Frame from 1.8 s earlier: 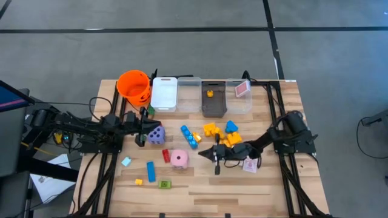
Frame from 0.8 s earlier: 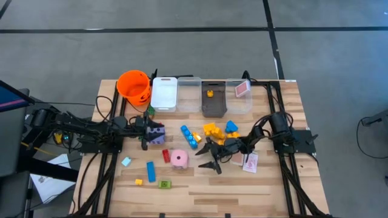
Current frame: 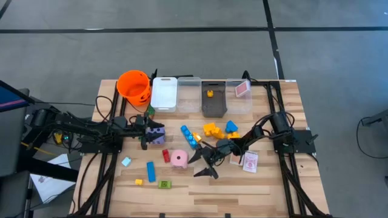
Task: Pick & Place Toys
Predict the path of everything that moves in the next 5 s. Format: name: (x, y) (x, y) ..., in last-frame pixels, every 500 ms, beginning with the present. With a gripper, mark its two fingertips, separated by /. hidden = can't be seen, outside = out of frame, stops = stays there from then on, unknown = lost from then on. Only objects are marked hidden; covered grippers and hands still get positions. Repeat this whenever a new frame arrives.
robot's left gripper: (165, 126)/(164, 134) (165, 126)/(164, 134) (165, 127)/(165, 134) (165, 127)/(165, 134) (165, 127)/(165, 134) (165, 127)/(165, 134) (165, 129)/(164, 135) (163, 142)/(162, 148) (165, 149)/(163, 152) (166, 152)/(166, 154) (169, 153)/(169, 153)
robot's right gripper: (193, 175)/(187, 163) (184, 175)/(179, 162) (183, 174)/(181, 158) (183, 174)/(181, 156) (184, 168)/(185, 150) (184, 161)/(187, 145) stops

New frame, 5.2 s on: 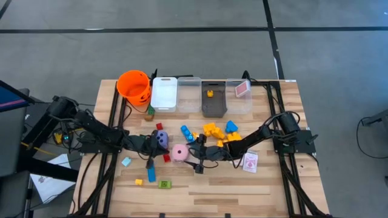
pink die: (180, 153) (180, 153) (179, 151) (179, 151) (184, 152) (184, 151) (184, 151) (182, 148) (188, 113) (192, 85) (192, 86)
robot's left gripper: (169, 153)/(169, 153) (169, 152)/(169, 152) (169, 150)/(169, 150) (170, 150)/(170, 150) (175, 153)/(175, 153) (173, 151)/(173, 151) (172, 150)/(172, 150) (174, 148)/(174, 148) (160, 121)/(160, 121) stops
robot's right gripper: (184, 161)/(186, 144) (184, 160)/(187, 144) (184, 159)/(187, 143) (184, 159)/(187, 143) (184, 159)/(187, 143) (185, 158)/(188, 142) (186, 158)/(188, 143) (181, 156)/(184, 142) (186, 121)/(194, 108) (190, 87)/(199, 79) (190, 89)/(200, 79)

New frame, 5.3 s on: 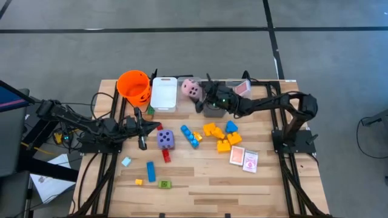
pink die: (192, 90) (188, 96) stops
purple die: (166, 139) (166, 139) (166, 140) (169, 143) (175, 148) (180, 153) (180, 153) (181, 156) stops
long red brick: (166, 156) (166, 156) (166, 156) (167, 158) (168, 161) (169, 165) stops
robot's left gripper: (161, 123)/(161, 123) (162, 129)/(162, 129) (158, 127)/(158, 127) (169, 139)/(169, 139) (174, 143)/(174, 143) (177, 139)/(177, 139) (180, 141)/(180, 141) (184, 147)/(184, 147) (186, 142)/(186, 142) (177, 144)/(177, 144) (173, 147)/(173, 147)
robot's right gripper: (187, 98)/(196, 87) (186, 153)/(188, 136) (191, 156)/(196, 140) (193, 155)/(198, 140) (196, 156)/(200, 140) (197, 154)/(201, 138) (197, 154)/(200, 138) (197, 154)/(200, 138) (200, 167)/(198, 150) (197, 161)/(199, 145) (189, 166)/(190, 151)

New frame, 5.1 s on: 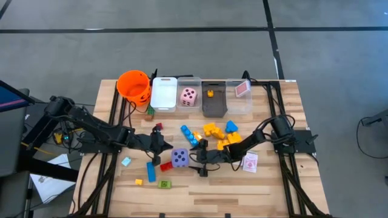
purple die: (180, 158) (178, 160) (175, 163) stops
robot's left gripper: (173, 147)/(173, 147) (172, 148)/(172, 148) (169, 149)/(169, 149) (172, 152)/(172, 152) (177, 153)/(177, 153) (178, 154)/(178, 154) (180, 154)/(180, 154) (181, 144)/(181, 144) (157, 156)/(157, 156) (166, 164)/(166, 164) (169, 166)/(169, 166)
robot's right gripper: (189, 166)/(189, 150) (184, 166)/(184, 150) (184, 171)/(182, 155) stops

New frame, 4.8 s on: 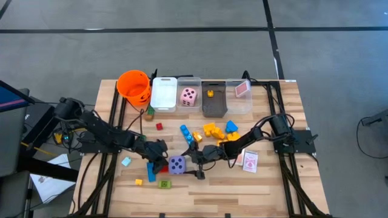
pink die: (189, 97) (189, 97) (189, 97) (189, 97) (189, 97) (189, 97) (189, 97) (189, 97) (189, 95) (186, 92) (185, 89)
purple die: (177, 165) (177, 163) (177, 161) (176, 149) (176, 121) (189, 89) (191, 87) (190, 94) (192, 95) (190, 91) (188, 93)
robot's left gripper: (168, 166)/(168, 166) (168, 165)/(168, 165) (159, 157)/(159, 157) (161, 138)/(161, 138) (144, 119)/(144, 119) (142, 105)/(142, 105) (146, 103)/(146, 103) stops
robot's right gripper: (182, 171)/(180, 155) (182, 169)/(180, 153) (182, 169)/(180, 153) (178, 160)/(178, 147) (178, 127)/(182, 113) (188, 97)/(195, 85) (190, 93)/(198, 82) (189, 102)/(195, 91) (192, 102)/(198, 91) (190, 96)/(197, 86) (187, 100)/(194, 89)

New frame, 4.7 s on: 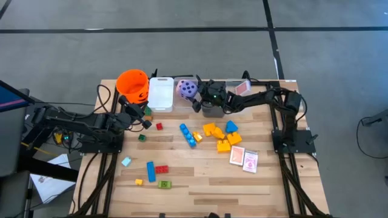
purple die: (189, 89) (188, 95) (187, 97) (187, 98) (187, 100) (187, 103) stops
robot's left gripper: (148, 101)/(148, 101) (148, 101)/(148, 101) (148, 101)/(148, 101) (148, 101)/(148, 101) (148, 101)/(148, 101) (148, 101)/(148, 101) (151, 104)/(151, 104) (164, 120)/(164, 120) stops
robot's right gripper: (188, 98)/(195, 88) (188, 102)/(194, 91) (187, 105)/(193, 93) (187, 105)/(193, 92) (188, 107)/(194, 94) (186, 110)/(190, 95) (184, 115)/(188, 100) (191, 139)/(198, 124) (187, 141)/(196, 130) stops

